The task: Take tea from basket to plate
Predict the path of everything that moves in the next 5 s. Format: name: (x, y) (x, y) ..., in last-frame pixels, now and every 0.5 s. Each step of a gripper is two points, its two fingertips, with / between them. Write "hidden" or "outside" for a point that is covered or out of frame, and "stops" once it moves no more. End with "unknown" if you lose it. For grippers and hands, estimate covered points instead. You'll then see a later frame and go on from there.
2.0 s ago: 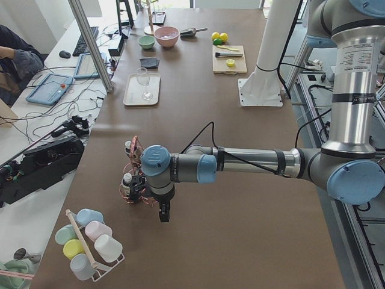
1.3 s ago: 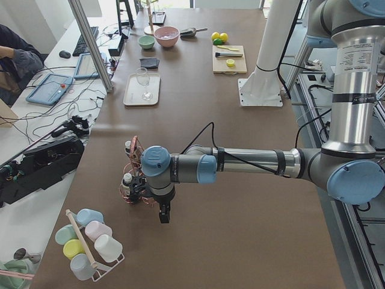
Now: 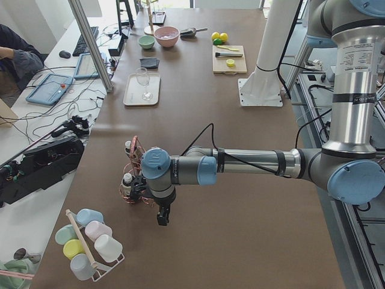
robot's left gripper: (166, 221)/(171, 199) (160, 220)/(172, 200) (144, 207)/(166, 195) (124, 180)/(149, 178) (123, 160)/(147, 157) (124, 151)/(147, 150) (125, 148)/(146, 148) (124, 148)/(143, 148) (130, 148)/(136, 148) (130, 149)/(135, 149) (128, 146)/(133, 146)
robot's right gripper: outside (192, 0)/outside (192, 0)/outside outside (192, 0)/outside (191, 2)/outside (188, 5)/(189, 2) (185, 10)/(185, 6) stops

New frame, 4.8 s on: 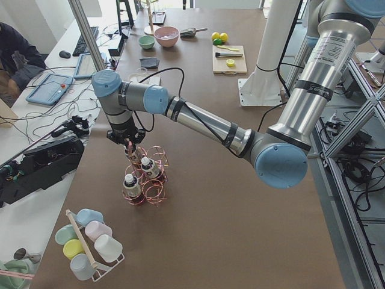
copper wire basket: (144, 176) (139, 168) (138, 157) (141, 144) (153, 130) (165, 116) (173, 104) (182, 95) (191, 86) (193, 84) (194, 82)
tea bottle: (134, 155) (129, 147) (129, 137) (132, 125) (142, 112) (152, 99) (159, 90) (168, 81) (179, 73) (181, 71) (183, 69)
tea bottle: (133, 188) (127, 180) (126, 168) (129, 155) (143, 141) (156, 127) (168, 115) (177, 105) (185, 95) (187, 92) (187, 90)
tea bottle: (152, 170) (146, 162) (146, 151) (150, 140) (161, 126) (171, 112) (180, 100) (189, 90) (198, 81) (199, 79) (200, 78)
robot's left gripper: (129, 148)/(135, 148) (124, 139)/(130, 139) (120, 125)/(125, 126) (126, 110)/(132, 110) (141, 95)/(146, 95) (153, 85)/(158, 85) (163, 73)/(168, 72) (173, 61)/(178, 61) (183, 56)/(187, 55) (188, 51)/(192, 51) (191, 49)/(195, 49)
robot's right gripper: (184, 10)/(184, 6) (184, 9)/(184, 5) (183, 7)/(184, 3) (184, 7)/(184, 3) (184, 7)/(184, 3) (184, 7)/(184, 3) (184, 7)/(184, 3) (184, 7)/(184, 3) (183, 7)/(183, 3) (181, 10)/(179, 6) (178, 14)/(172, 11)

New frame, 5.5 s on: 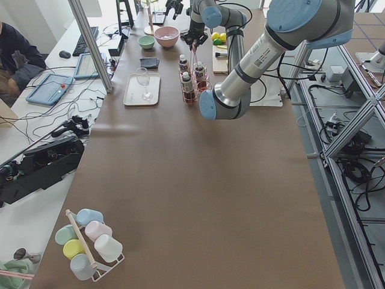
tea bottle: (185, 67) (187, 68) (188, 69) (188, 69) (188, 69) (188, 69) (188, 69) (188, 69) (189, 67) (190, 65) (186, 58)
robot's left gripper: (191, 51)/(195, 51) (193, 53)/(196, 53) (193, 53)/(197, 53) (193, 53)/(197, 53) (193, 53)/(197, 53) (195, 56)/(198, 56) (197, 57)/(200, 57) stops
robot's right gripper: (173, 20)/(166, 16) (177, 35)/(170, 32) (180, 43)/(172, 39) (186, 49)/(178, 46) (189, 55)/(181, 52) (188, 57)/(181, 54) (187, 59)/(180, 55) (186, 60)/(180, 56) (184, 60)/(181, 58) (185, 57)/(182, 55) (184, 51)/(181, 49)

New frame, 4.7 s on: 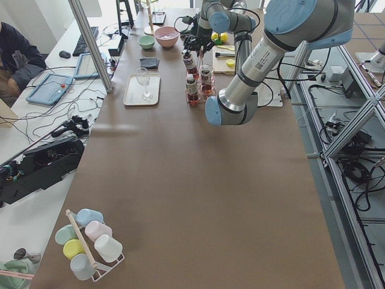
copper wire basket: (200, 82) (200, 82) (200, 82) (200, 83) (199, 84) (188, 93) (177, 102) (165, 114) (161, 139) (150, 167) (140, 186)
tea bottle: (190, 64) (184, 54) (177, 43) (160, 42) (140, 42) (138, 53) (136, 63) (137, 66) hidden hidden (138, 66)
tea bottle: (192, 90) (192, 90) (192, 90) (193, 91) (194, 93) (182, 101) (169, 110) (155, 126) (149, 151) (138, 180) (127, 199)
tea bottle: (206, 79) (207, 79) (209, 80) (208, 81) (208, 81) (198, 90) (187, 99) (176, 112) (173, 136) (163, 164) (153, 183)
robot's left gripper: (198, 57)/(202, 58) (198, 58)/(202, 58) (198, 58)/(202, 58) (199, 58)/(202, 58) (198, 57)/(202, 57) (188, 57)/(192, 57) (173, 69)/(178, 69) (158, 86)/(163, 86) (149, 108)/(155, 109) (140, 137)/(146, 138) (128, 161)/(134, 162)
robot's right gripper: (185, 56)/(182, 54) (182, 45)/(180, 44) (172, 28)/(170, 27) (154, 15)/(153, 14) (134, 25)/(133, 23) (128, 40)/(128, 38) (129, 51)/(129, 48) (132, 56)/(132, 53) (133, 56)/(133, 53) (134, 57)/(133, 53) (136, 57)/(134, 50)

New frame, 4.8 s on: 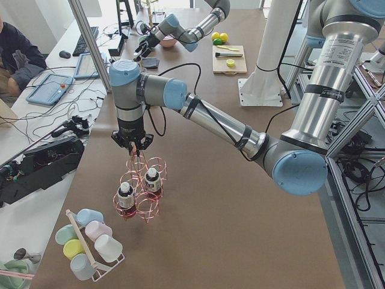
copper wire basket: (140, 187) (140, 185) (140, 183) (140, 181) stops
tea bottle: (154, 184) (152, 182) (150, 180) (147, 179) (148, 176) (148, 173) stops
robot's left gripper: (132, 154)/(138, 155) (121, 173)/(127, 174) (119, 173)/(125, 173) (118, 165)/(123, 165) (124, 156)/(129, 155) (130, 154)/(136, 154) (134, 154)/(140, 154) (128, 158)/(147, 155) (124, 161)/(146, 157) (118, 174)/(142, 167) (128, 193)/(148, 177)
robot's right gripper: (136, 57)/(134, 51) (134, 51)/(133, 44) (147, 31)/(146, 24) (162, 18)/(161, 10) (175, 4)/outside (186, 4)/outside (189, 9)/(189, 5) stops

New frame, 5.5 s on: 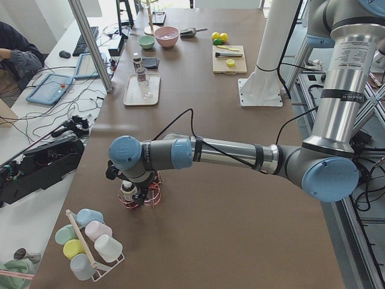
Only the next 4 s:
robot's left gripper: (146, 198)/(155, 176) (158, 204)/(159, 181) (161, 210)/(160, 188) (160, 216)/(162, 193) stops

